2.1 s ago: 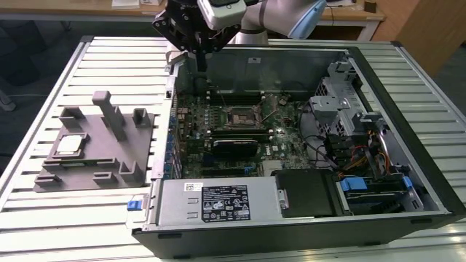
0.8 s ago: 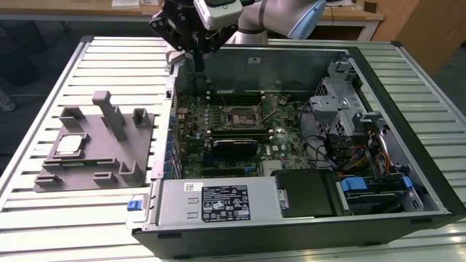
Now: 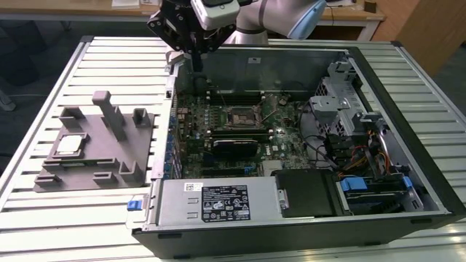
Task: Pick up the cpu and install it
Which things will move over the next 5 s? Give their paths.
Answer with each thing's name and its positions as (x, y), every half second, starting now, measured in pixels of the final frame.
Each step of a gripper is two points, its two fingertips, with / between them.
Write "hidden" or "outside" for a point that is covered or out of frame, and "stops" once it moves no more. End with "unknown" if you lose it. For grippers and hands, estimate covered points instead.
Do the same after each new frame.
gripper: (199, 75)/(199, 75) (198, 75)/(197, 75) (197, 75)/(196, 75) (196, 75)/(195, 75) (195, 75)/(194, 75) (194, 75)/(193, 75) (193, 75)/(192, 75) (192, 75)/(191, 75) stops

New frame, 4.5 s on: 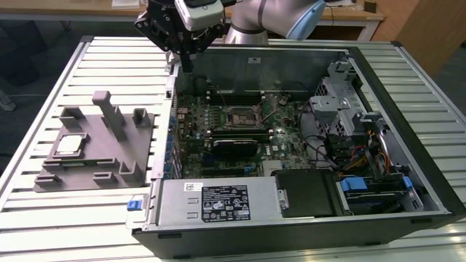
gripper: (190, 76)/(189, 76) (188, 76)/(188, 76) (187, 76)/(186, 76) (186, 76)/(185, 76) (185, 76)/(184, 76) (183, 76)/(183, 76) (182, 76)/(181, 76) (181, 76)/(180, 76) (180, 76)/(179, 76) stops

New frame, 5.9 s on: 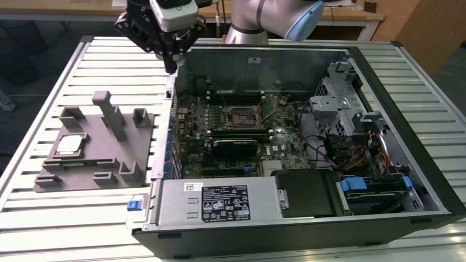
gripper: (174, 76)/(173, 76) (172, 76)/(171, 76) (171, 76)/(170, 76) (169, 77)/(168, 77) (168, 77)/(167, 77) (166, 77)/(165, 77) (164, 77)/(163, 77) (163, 77)/(162, 77) (161, 77)/(160, 77) (160, 77)/(159, 77) (157, 77)/(156, 77)

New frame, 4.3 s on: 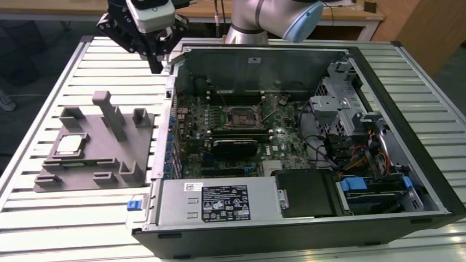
gripper: (160, 77)/(159, 77) (159, 77)/(158, 77) (154, 77)/(153, 77) (149, 78)/(148, 78) (145, 78)/(145, 78) (143, 79)/(143, 79) (141, 79)/(141, 79) (140, 79)/(139, 79) (138, 80)/(137, 80) stops

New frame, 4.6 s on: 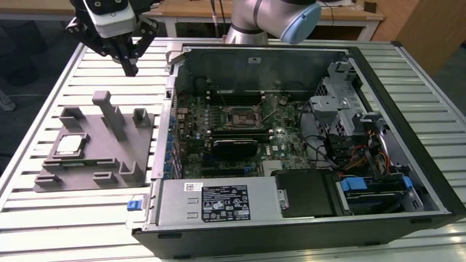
gripper: (136, 80)/(135, 80) (134, 80)/(133, 80) (132, 80)/(131, 80) (130, 81)/(129, 81) (128, 81)/(127, 81) (125, 81)/(125, 81) (122, 81)/(121, 81) (119, 81)/(118, 81) (116, 82)/(115, 82) (113, 82)/(113, 82) (111, 82)/(110, 82)

